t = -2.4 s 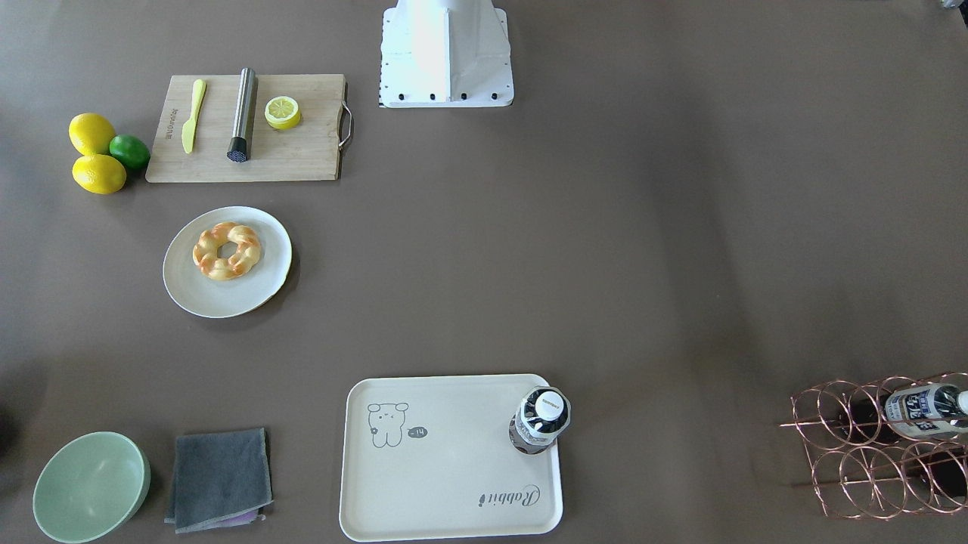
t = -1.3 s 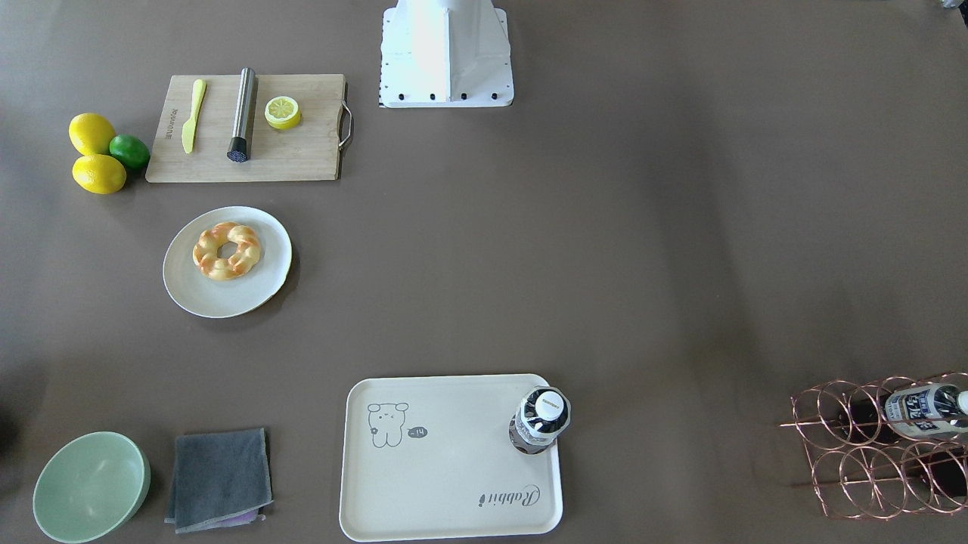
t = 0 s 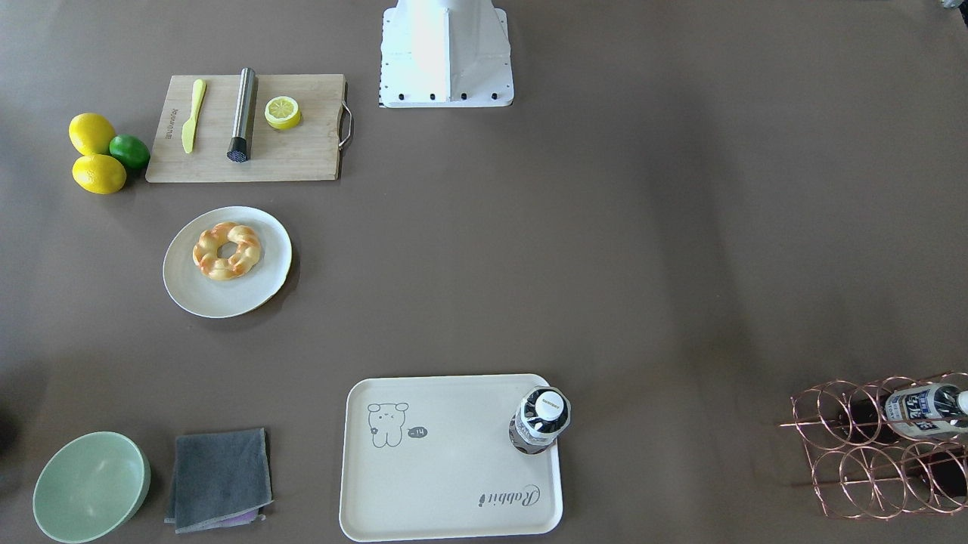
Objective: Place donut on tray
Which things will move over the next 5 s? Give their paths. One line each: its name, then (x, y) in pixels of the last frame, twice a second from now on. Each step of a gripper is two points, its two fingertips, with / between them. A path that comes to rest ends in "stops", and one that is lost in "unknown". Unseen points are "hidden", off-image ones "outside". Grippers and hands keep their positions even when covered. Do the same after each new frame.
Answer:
black gripper: outside outside outside outside outside outside outside outside outside (102, 260)/(49, 264) (142, 259)/(94, 264)

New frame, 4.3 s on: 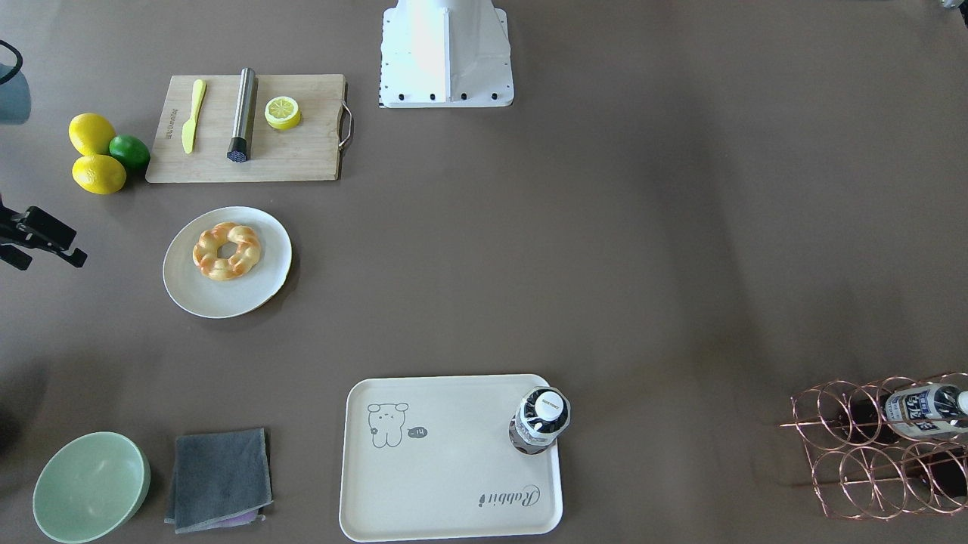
white plate with donut: (227, 261) (227, 261) (227, 261) (227, 262) (227, 266) (227, 269) (219, 269) (199, 265) (230, 314) (274, 377) (372, 429)
black gripper: (83, 260)/(29, 264) (123, 259)/(73, 264) (164, 259)/(117, 263) (188, 259)/(149, 264) (182, 263)/(155, 266) (175, 266)/(161, 268) (163, 266)/(157, 268) (142, 263)/(136, 265) (173, 306)/(167, 307) (216, 359)/(210, 359) (315, 402)/(312, 400)

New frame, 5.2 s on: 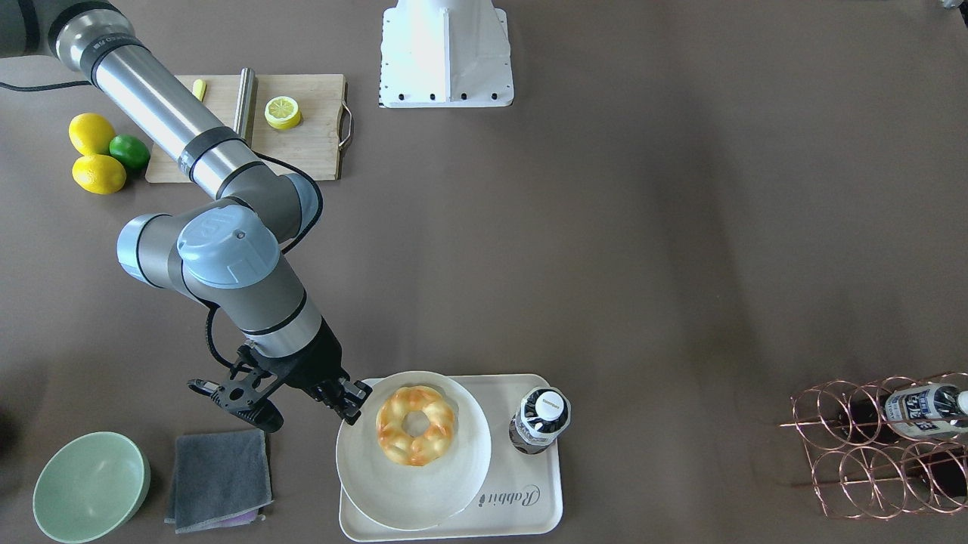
black gripper: (355, 419)/(354, 416) (360, 423)/(360, 420) (365, 426)/(365, 423) (369, 429)/(367, 422) (373, 431)/(369, 420) (308, 382)/(302, 374) outside outside outside outside outside

